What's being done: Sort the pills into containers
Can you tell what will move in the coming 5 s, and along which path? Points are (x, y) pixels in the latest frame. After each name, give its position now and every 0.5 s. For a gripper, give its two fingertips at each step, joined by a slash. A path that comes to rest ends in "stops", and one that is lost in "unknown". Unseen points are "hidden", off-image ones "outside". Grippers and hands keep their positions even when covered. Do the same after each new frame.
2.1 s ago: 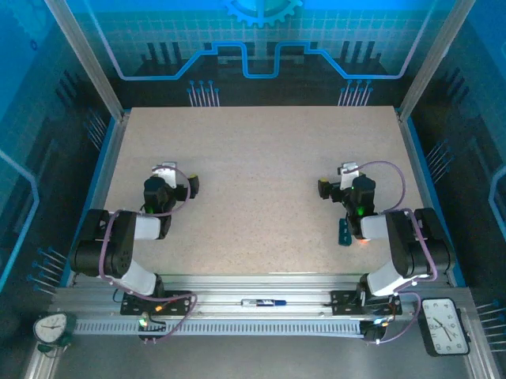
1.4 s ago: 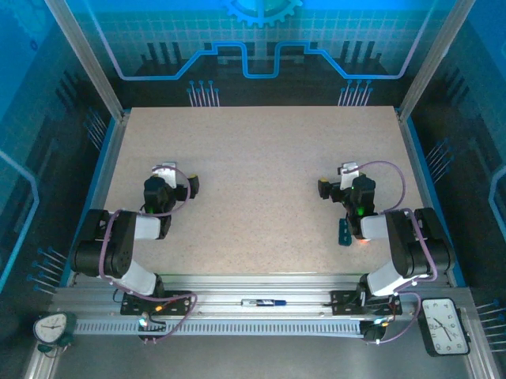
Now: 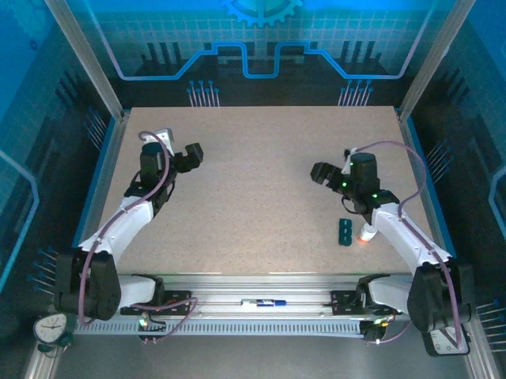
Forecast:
teal pill organizer: (345, 232) (345, 232) (345, 232) (344, 232) (333, 228) (299, 217) (295, 215) (295, 215) (293, 215) stops
robot's left gripper: (170, 153)/(196, 147) (190, 170)/(214, 161) (190, 174)/(214, 165) (190, 174)/(214, 165) (190, 174)/(214, 166) (191, 175)/(215, 166) (191, 173)/(215, 163) (188, 170)/(212, 160) (189, 174)/(212, 163) stops
robot's right gripper: (316, 169)/(337, 178) (315, 212)/(342, 217) (323, 226)/(351, 231) (323, 230)/(352, 235) (315, 229)/(343, 233) (277, 215)/(304, 218) (280, 219)/(307, 222) (275, 218)/(301, 220) (270, 215)/(297, 215) (270, 217)/(296, 216) (282, 220)/(306, 219)

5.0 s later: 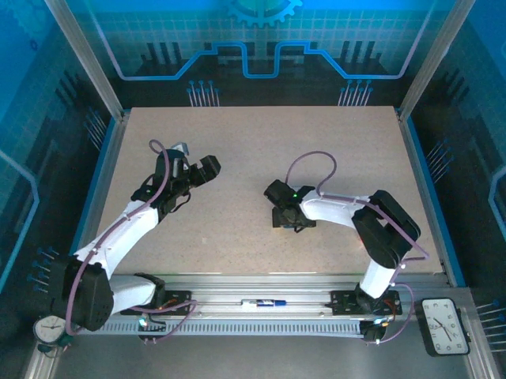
teal pill organizer: (290, 215) (291, 215) (291, 215) (291, 215) (289, 212) (278, 202) (269, 188) (267, 187) stops
robot's left gripper: (193, 175)/(215, 164) (195, 175)/(216, 164) (194, 176)/(216, 164) (195, 177)/(216, 164) (195, 177)/(216, 164) (206, 171)/(226, 160) (234, 166)/(249, 157) (251, 174)/(266, 166) (256, 179)/(271, 170) (258, 182)/(274, 174) (259, 182)/(275, 175)
robot's right gripper: (282, 220)/(306, 219) (277, 217)/(305, 215) (278, 217)/(298, 214) (282, 221)/(298, 219) (284, 220)/(294, 219) (276, 205)/(285, 204) (265, 194)/(272, 194) (262, 194)/(270, 194) (261, 192)/(268, 192) (260, 194)/(267, 194) (259, 197)/(266, 197)

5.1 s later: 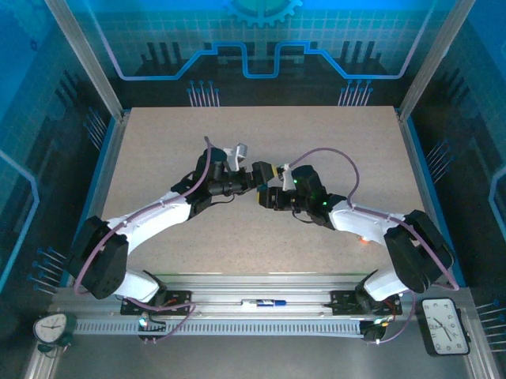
teal pill organizer: (264, 189) (264, 189) (267, 189) (267, 190) (267, 191) (267, 191) (266, 193) (265, 196) (261, 199) (257, 200) (260, 206)
robot's left gripper: (260, 181)/(275, 173) (261, 180)/(277, 172) (257, 178)/(275, 170) (258, 180)/(276, 172) (260, 182)/(278, 174) (261, 182)/(279, 174) (264, 183)/(282, 176) (261, 180)/(280, 173) (215, 168)/(235, 156) (212, 173)/(232, 162) (214, 173)/(233, 161)
robot's right gripper: (258, 197)/(265, 197) (258, 199)/(265, 199) (262, 195)/(269, 195) (260, 197)/(268, 197) (260, 198)/(268, 198) (260, 198)/(268, 198) (259, 199)/(266, 200) (258, 200)/(265, 200) (257, 204)/(265, 203) (256, 213)/(264, 209) (260, 215)/(271, 209)

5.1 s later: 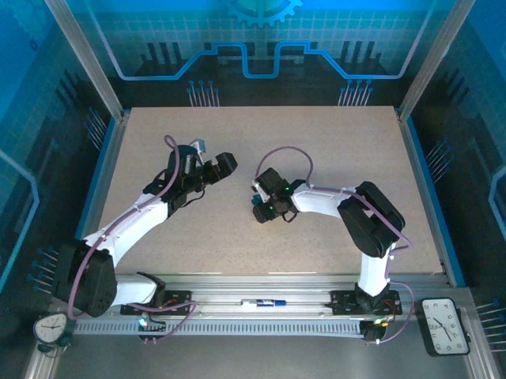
teal pill organizer: (261, 207) (265, 203) (269, 199) (268, 199) (268, 198) (267, 198) stops
robot's left gripper: (214, 173)/(233, 162) (215, 174)/(234, 163) (216, 174)/(236, 164) (226, 181)/(251, 180) (234, 189)/(259, 198) (241, 196)/(263, 210) (234, 191)/(256, 204) (228, 180)/(252, 187) (232, 174)/(256, 181) (221, 170)/(247, 173) (204, 175)/(229, 169)
robot's right gripper: (260, 215)/(270, 209) (270, 214)/(290, 204) (288, 195)/(310, 189) (276, 191)/(296, 188) (273, 194)/(293, 191) (272, 194)/(292, 191) (272, 194)/(291, 191) (272, 195)/(291, 192) (269, 191)/(289, 189) (268, 190)/(288, 189) (261, 194)/(281, 194)

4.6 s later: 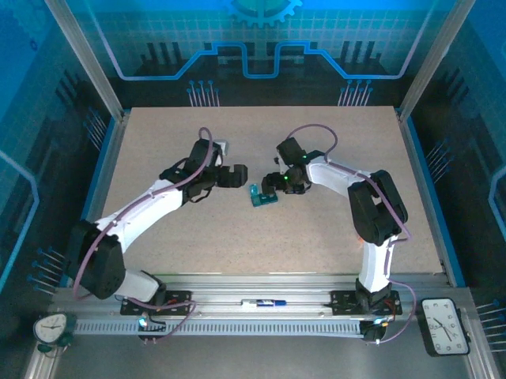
white and orange pill bottle: (367, 233) hidden hidden hidden hidden (367, 233) (367, 233) (367, 233) (366, 232) (362, 229) (335, 205)
robot's left gripper: (216, 172)/(242, 173) (204, 174)/(229, 169) (207, 178)/(230, 170) (207, 181)/(229, 172) (214, 186)/(233, 176) (219, 187)/(237, 177) (222, 188)/(239, 178) (223, 188)/(240, 177) (223, 188)/(240, 177) (222, 189)/(240, 179) (221, 178)/(240, 168)
robot's right gripper: (267, 192)/(287, 191) (260, 195)/(279, 195) (254, 201)/(273, 200) (266, 191)/(292, 188) (331, 180)/(360, 189) (357, 206)/(383, 222) (355, 223)/(379, 237) (360, 221)/(377, 232) (360, 223)/(375, 232) (358, 224)/(370, 230) (333, 201)/(344, 205)

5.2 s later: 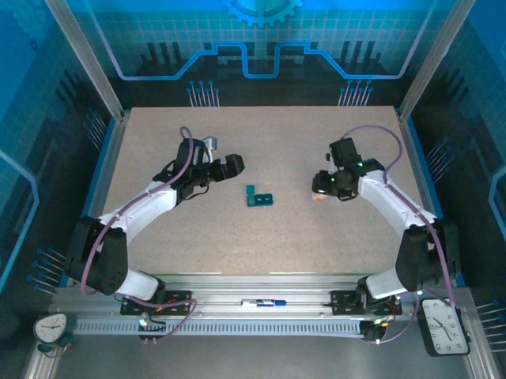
white and orange pill bottle: (323, 193) (286, 163) (270, 157) (263, 165) (258, 171) (256, 170) (254, 169) stops
robot's left gripper: (220, 171)/(241, 164) (231, 156)/(251, 162) (245, 169)/(263, 188) (243, 164)/(259, 179) (246, 167)/(259, 180) (250, 170)/(259, 180) (250, 169)/(258, 177) stops
robot's right gripper: (318, 188)/(329, 190) (281, 157)/(291, 157) (265, 150)/(273, 150) (254, 166)/(262, 165) (251, 170)/(258, 169) (248, 171)/(255, 170) (248, 173)/(260, 172) (274, 168)/(286, 173) (265, 149)/(278, 156) (256, 152)/(267, 157) (252, 155)/(260, 158)

